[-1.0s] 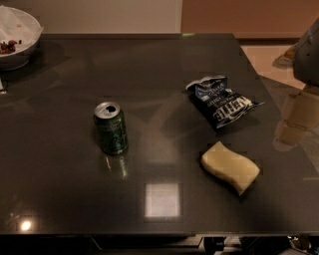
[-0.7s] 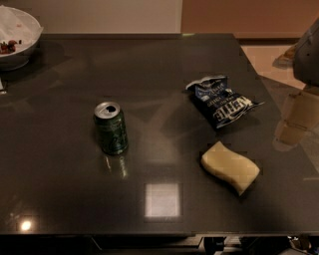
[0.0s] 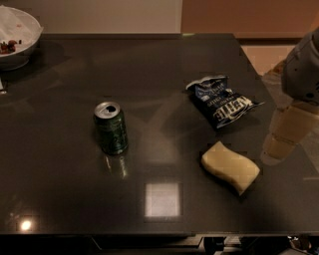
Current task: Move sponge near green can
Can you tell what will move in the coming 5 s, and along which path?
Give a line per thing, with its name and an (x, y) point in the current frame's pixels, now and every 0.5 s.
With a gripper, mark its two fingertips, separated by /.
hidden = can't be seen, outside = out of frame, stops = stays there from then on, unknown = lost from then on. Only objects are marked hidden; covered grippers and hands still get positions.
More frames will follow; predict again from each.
yellow sponge: (230, 168) (230, 168) (230, 168) (230, 169) (229, 171) (228, 174) (217, 163) (201, 149) (179, 138) (164, 143) (155, 148)
robot gripper: (268, 161)/(264, 79) (254, 183)/(252, 100) (247, 198)/(244, 116) (241, 205)/(237, 131) (236, 200)/(232, 146) (231, 194)/(229, 157) (221, 179)/(218, 149) (204, 163)/(201, 136) (181, 153)/(179, 126) (166, 156)/(165, 130) (157, 161)/(156, 134)

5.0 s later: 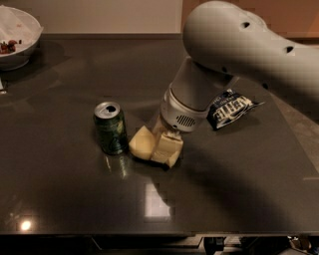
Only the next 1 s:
robot gripper: (157, 161)/(156, 134) (158, 166)/(156, 129) (159, 182)/(157, 113)

